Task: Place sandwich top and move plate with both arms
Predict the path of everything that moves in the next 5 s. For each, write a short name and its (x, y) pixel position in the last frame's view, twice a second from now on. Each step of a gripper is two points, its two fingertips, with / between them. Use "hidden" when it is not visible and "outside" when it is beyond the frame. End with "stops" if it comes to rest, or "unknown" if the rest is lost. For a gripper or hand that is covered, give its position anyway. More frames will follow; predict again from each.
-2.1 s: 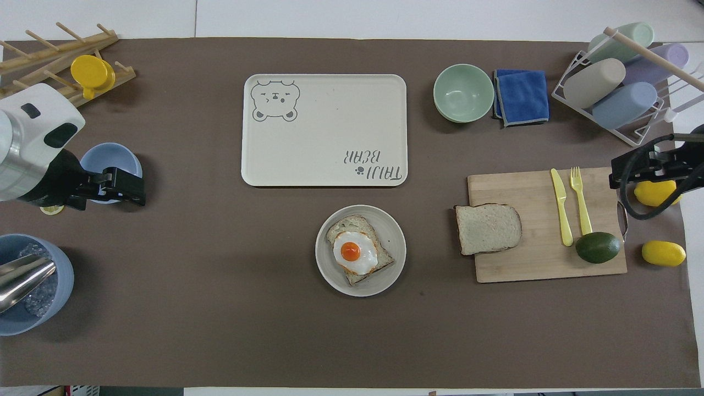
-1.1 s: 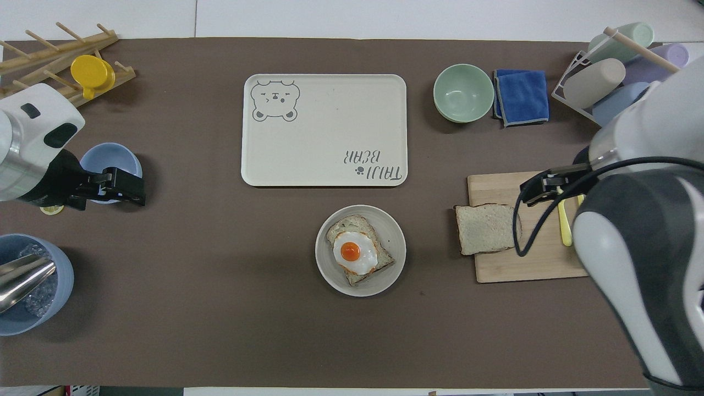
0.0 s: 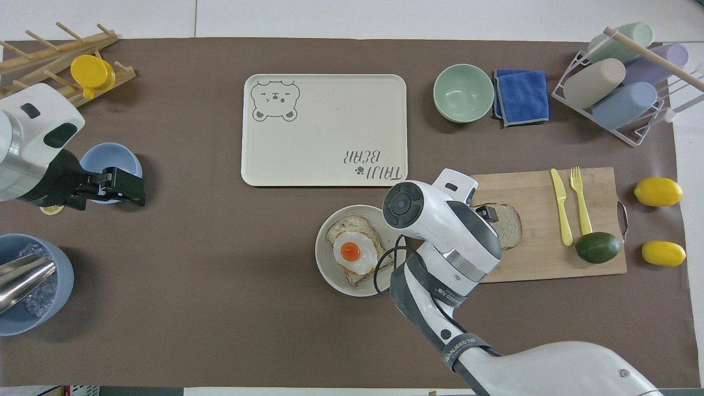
plain bread slice: (488, 229) (488, 229) (475, 231) (412, 241) (364, 250) stops
robot's left gripper: (139, 197)/(83, 202) (139, 197)/(83, 202) (139, 197)/(83, 202) (139, 197)/(83, 202) (139, 197)/(83, 202) (139, 197)/(83, 202) (142, 197)/(85, 202) (147, 199)/(90, 203) (249, 219)/(201, 226) (314, 247)/(274, 255) (324, 258)/(294, 266)
robot's right gripper: (484, 220)/(447, 232) (481, 226)/(456, 234) (462, 233)/(456, 235) (383, 242)/(378, 244) (357, 250)/(353, 251) (354, 255)/(338, 262) (393, 211)/(348, 215) (566, 193)/(509, 184) (642, 197)/(584, 194) (646, 201)/(589, 196) (660, 191)/(602, 186)

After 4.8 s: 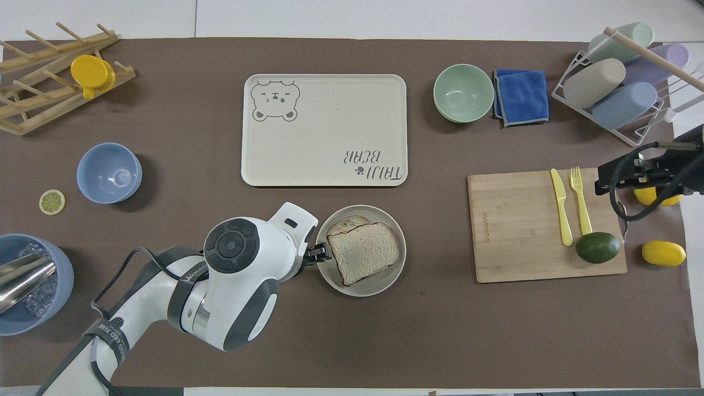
plain bread slice: (364, 252) (364, 252) (364, 252) (365, 253) (363, 249) (340, 215) (308, 154) (308, 107) (319, 113) stops
round white plate: (361, 251) (361, 251) (361, 251) (361, 252) (357, 247) (332, 215) (300, 156) (303, 110) (313, 116) stops
bread slice with fried egg: (360, 250) (360, 250) (360, 250) (360, 251) (357, 246) (333, 214) (301, 156) (303, 111) (314, 117) stops
robot's left gripper: (322, 254)/(288, 263) (329, 261)/(302, 267) (328, 263)/(308, 267) (325, 264)/(317, 265) (323, 262)/(322, 262) (301, 238)/(299, 238) (252, 166)/(250, 167) (261, 123)/(259, 124) (274, 127)/(272, 128) (277, 122)/(256, 132) (203, 98)/(162, 113)

